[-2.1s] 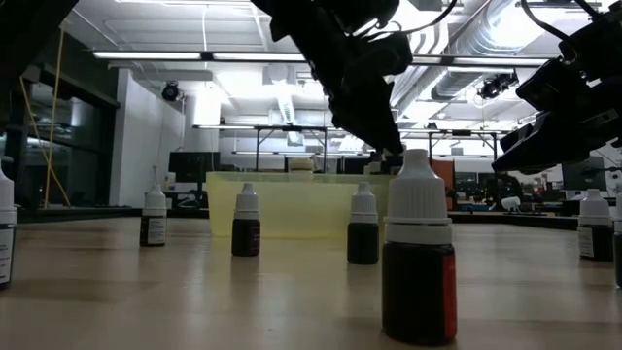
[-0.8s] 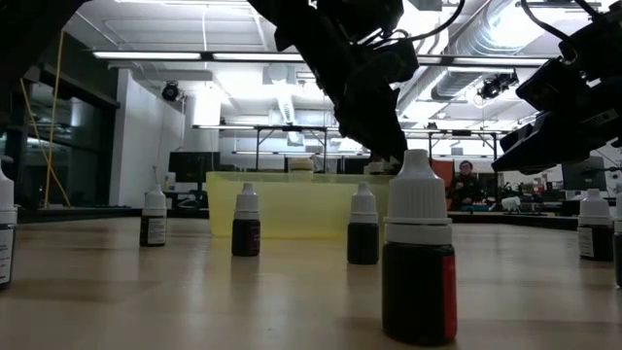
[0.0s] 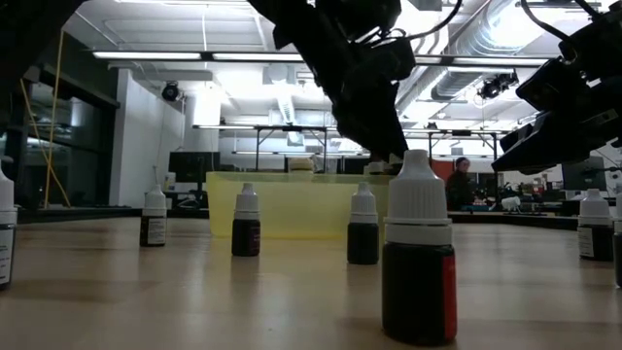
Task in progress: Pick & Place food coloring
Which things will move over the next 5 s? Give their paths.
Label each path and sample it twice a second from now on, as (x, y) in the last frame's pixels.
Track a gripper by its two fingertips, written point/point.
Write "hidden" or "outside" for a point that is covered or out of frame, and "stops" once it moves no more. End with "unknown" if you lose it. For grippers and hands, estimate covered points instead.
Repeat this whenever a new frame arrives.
left gripper: (402, 160)/(387, 160) (364, 116)/(374, 107) outside outside outside (503, 79)/(525, 48) (538, 138)/(570, 119) (562, 161)/(598, 145) (556, 202)/(591, 191) (585, 180)/(620, 167) (606, 211)/(620, 194)

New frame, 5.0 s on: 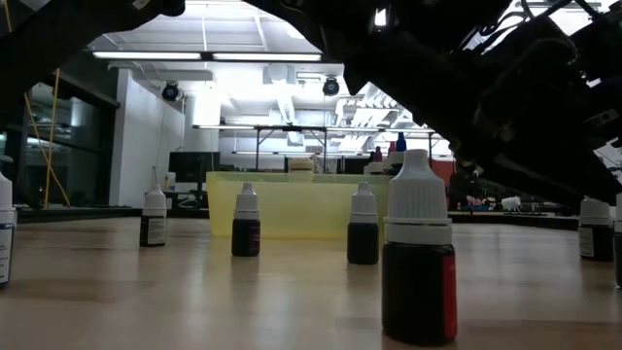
white-capped food coloring bottle: (595, 227) (595, 227) (595, 227) (595, 227) (595, 227) (595, 227) (595, 227) (596, 218) (555, 133) (472, 93) (368, 107)
left gripper: (606, 211)/(620, 194) (608, 209)/(620, 195) (609, 207)/(620, 195) (609, 207)/(620, 196) (599, 234)/(614, 223) (603, 230)/(615, 217) (606, 224)/(616, 211) (606, 214)/(616, 203) (561, 126)/(570, 116) (474, 86)/(483, 77) (368, 103)/(376, 95)

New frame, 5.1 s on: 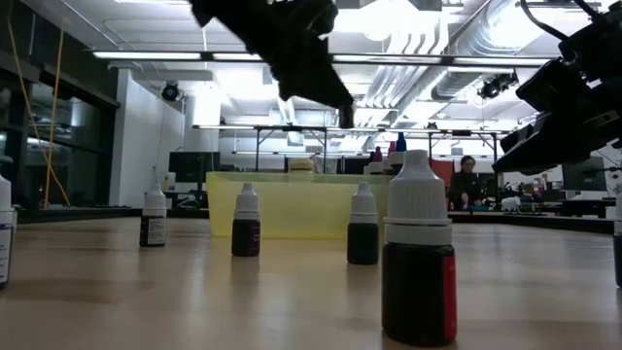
white-capped food coloring bottle: (346, 112) (305, 123) (298, 145) (323, 173) (328, 188) (322, 200) (333, 198) (338, 207) (340, 214) stops
left gripper: (346, 108)/(354, 100) (304, 120)/(312, 113) (296, 140)/(304, 135) (322, 167)/(329, 162) (327, 182)/(333, 177) (320, 194)/(328, 190) (331, 193)/(339, 188) (336, 203)/(343, 198) (338, 210)/(346, 204) (337, 210)/(348, 203) (337, 191)/(351, 181)

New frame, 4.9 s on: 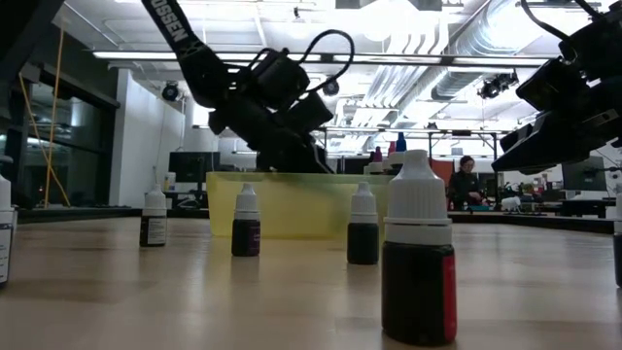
left gripper: (335, 205)/(352, 194) (345, 132)/(349, 127) (330, 64)/(338, 59) outside outside outside outside outside outside outside outside

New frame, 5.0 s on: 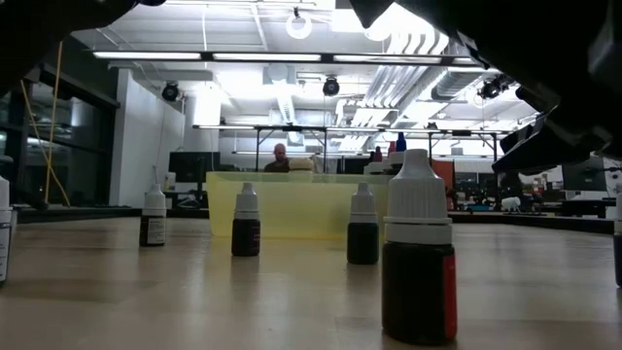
white-capped food coloring bottle: hidden hidden hidden hidden hidden hidden hidden (305, 29) (309, 97) (311, 155) (313, 195)
left gripper: outside outside outside outside outside outside outside (291, 28)/(306, 27) (306, 92)/(316, 87) (309, 151)/(317, 146) (311, 190)/(318, 185)

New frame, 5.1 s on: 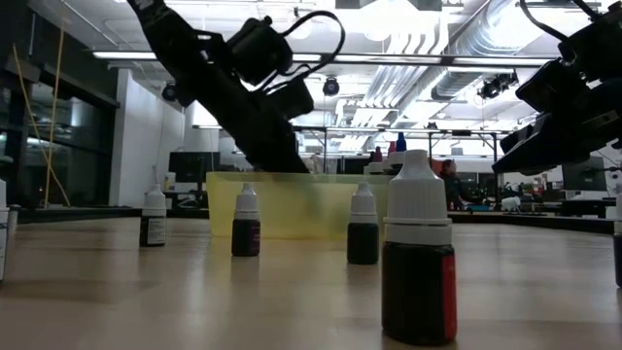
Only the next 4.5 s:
white-capped food coloring bottle: (313, 202) (318, 209) (329, 215) stops
left gripper: (311, 196)/(319, 192) (316, 202)/(324, 197) (328, 208)/(334, 203) (330, 207)/(337, 202) (330, 209)/(337, 204) (330, 211)/(339, 205) (346, 188)/(355, 181) (352, 143)/(358, 135) (337, 101)/(344, 94) (385, 42)/(392, 32)

